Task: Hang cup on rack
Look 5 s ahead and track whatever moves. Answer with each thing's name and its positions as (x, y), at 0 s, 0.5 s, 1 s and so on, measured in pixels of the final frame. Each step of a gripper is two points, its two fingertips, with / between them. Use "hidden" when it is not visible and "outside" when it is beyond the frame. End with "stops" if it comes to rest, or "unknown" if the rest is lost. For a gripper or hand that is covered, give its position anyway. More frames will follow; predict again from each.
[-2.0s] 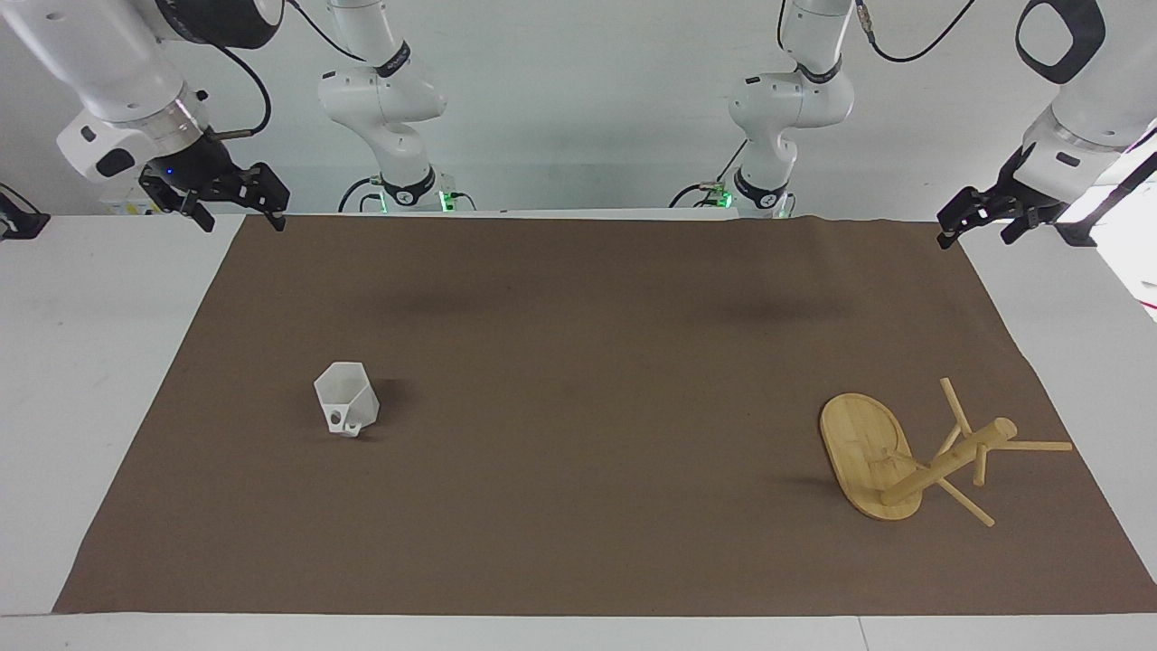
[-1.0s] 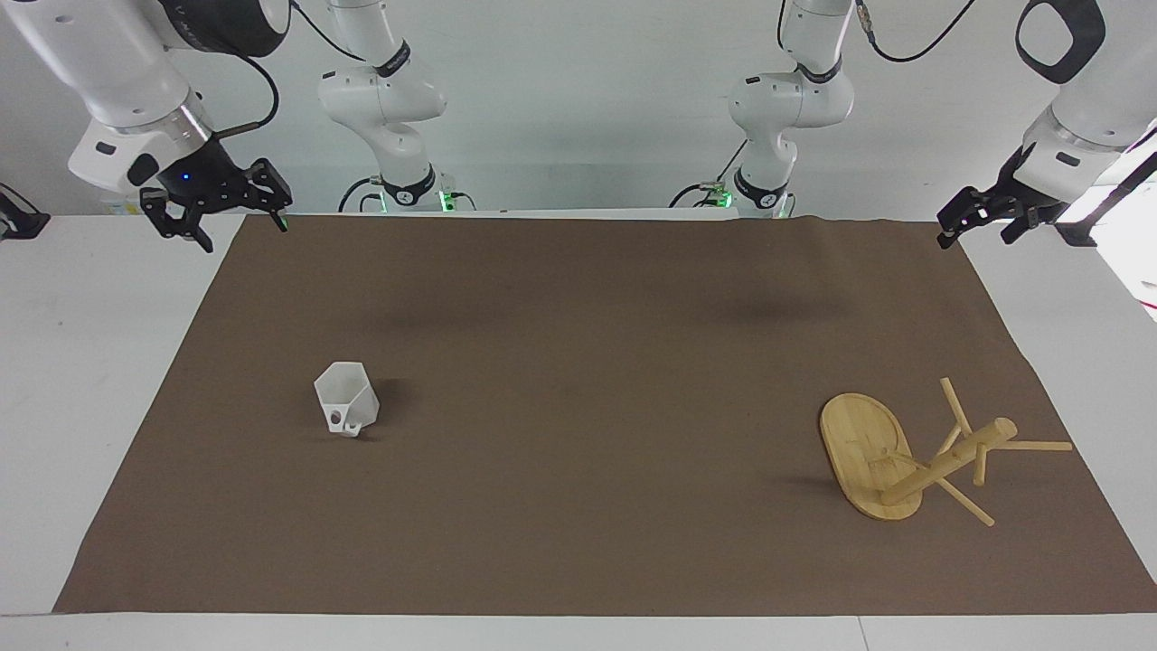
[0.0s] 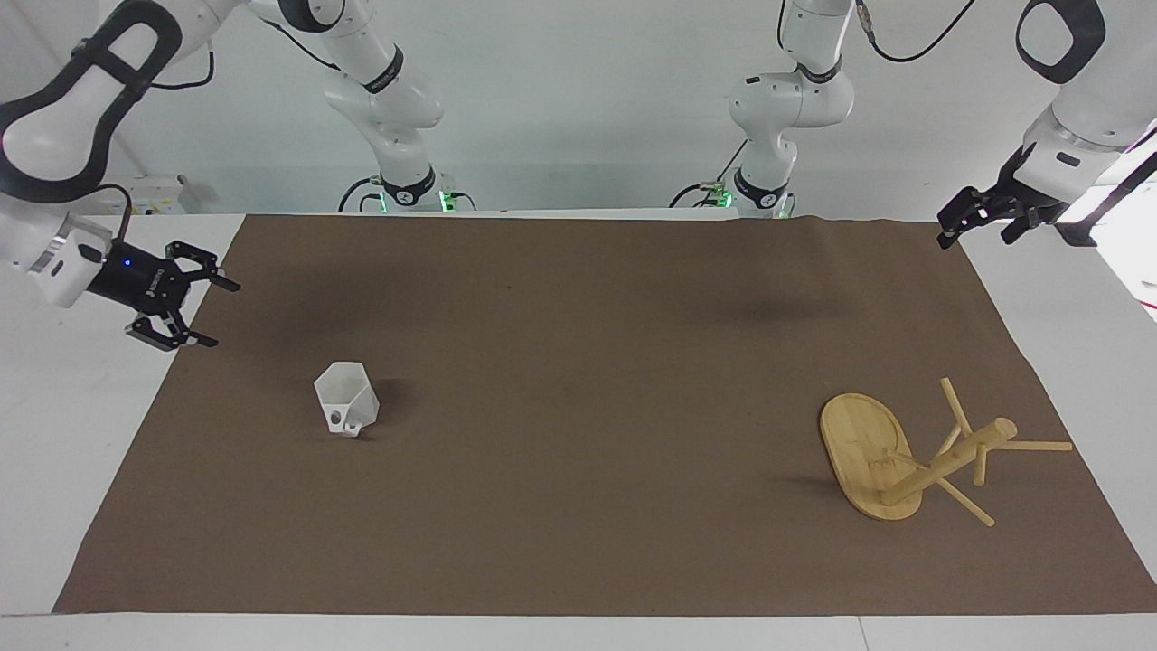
white faceted cup: (347, 398) (347, 398) (347, 398) (347, 398) (347, 398) (350, 397) (354, 394) (355, 394) (356, 392) (365, 389) (405, 403)
robot's left gripper: (946, 243)/(1006, 238) (946, 243)/(1006, 238) (946, 243)/(1006, 238) (946, 243)/(1006, 238) (946, 243)/(1006, 238) (946, 243)/(1006, 238) (942, 249)/(1004, 245) (941, 250)/(1003, 246) (944, 253)/(1006, 249) (943, 255)/(1005, 252) (883, 264)/(945, 258)
robot's right gripper: (216, 342)/(237, 291) (286, 383)/(297, 335) (301, 410)/(311, 364) (318, 419)/(326, 373) (324, 420)/(332, 374) (343, 417)/(349, 373) (349, 418)/(355, 373) (361, 421)/(367, 376) (377, 416)/(380, 373) (390, 410)/(391, 376) (428, 428)/(430, 389)

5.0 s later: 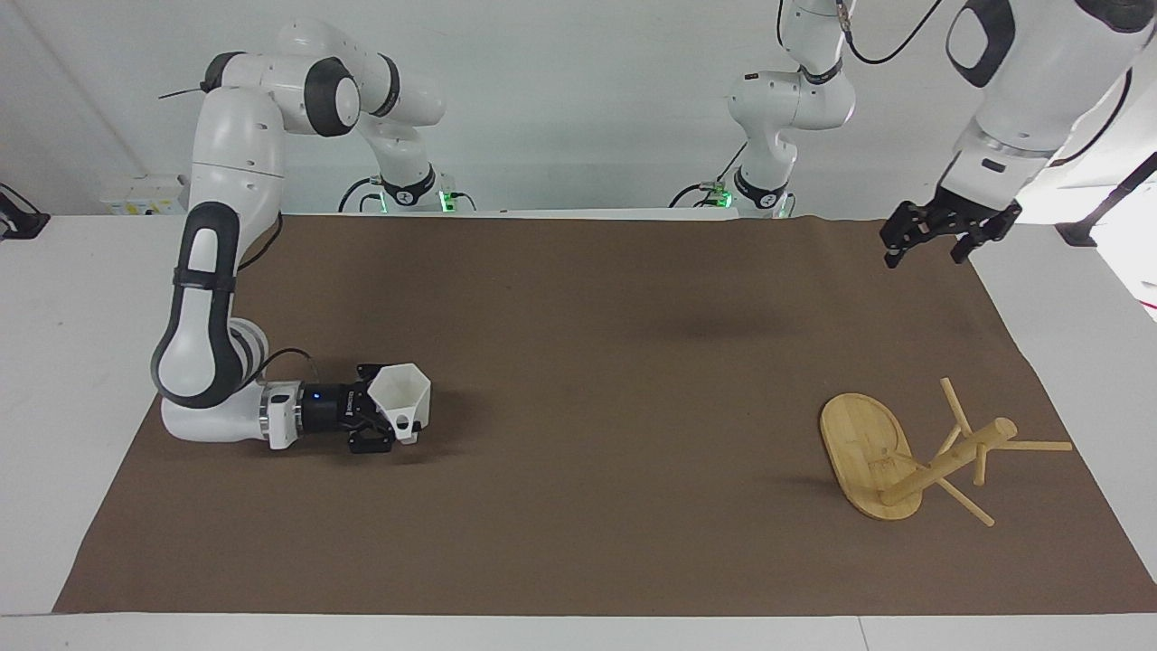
white faceted cup: (400, 401) (486, 417) (587, 394) (631, 390) (627, 392) (627, 392) (630, 391) (637, 398) (721, 401) (777, 404) (803, 414)
robot's left gripper: (895, 263)/(956, 258) (743, 295)/(799, 282) (669, 375)/(723, 352) (645, 375)/(697, 351) (641, 378)/(689, 355) (644, 385)/(671, 371) (652, 381)/(654, 380) (656, 384)/(658, 383) (749, 380)/(751, 379) (808, 382)/(809, 381) (816, 396)/(816, 395)
robot's right gripper: (424, 426)/(426, 387) (509, 450)/(514, 407) (611, 425)/(615, 382) (642, 420)/(647, 378) (638, 423)/(644, 381) (638, 424)/(644, 382) (642, 421)/(648, 379) (619, 436)/(629, 383) (488, 457)/(501, 401) (362, 418)/(385, 358) (254, 346)/(307, 296)

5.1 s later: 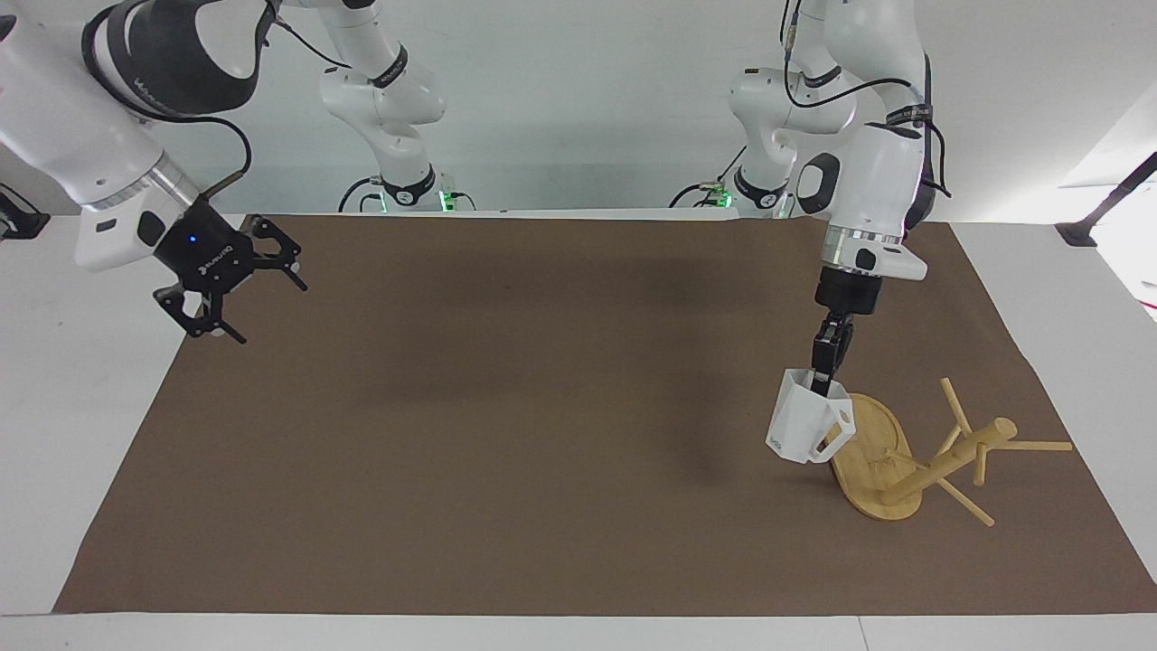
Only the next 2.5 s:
white faceted cup: (808, 416) (838, 428) (861, 437) (875, 452) (891, 481) (890, 476)
robot's left gripper: (824, 397)/(824, 397) (847, 408)/(848, 407) (872, 418)/(872, 417) (881, 420)/(883, 417) (896, 386)/(920, 366) (929, 293)/(976, 277)
robot's right gripper: (236, 326)/(295, 282) (203, 223)/(273, 211) (234, 207)/(301, 204) stops

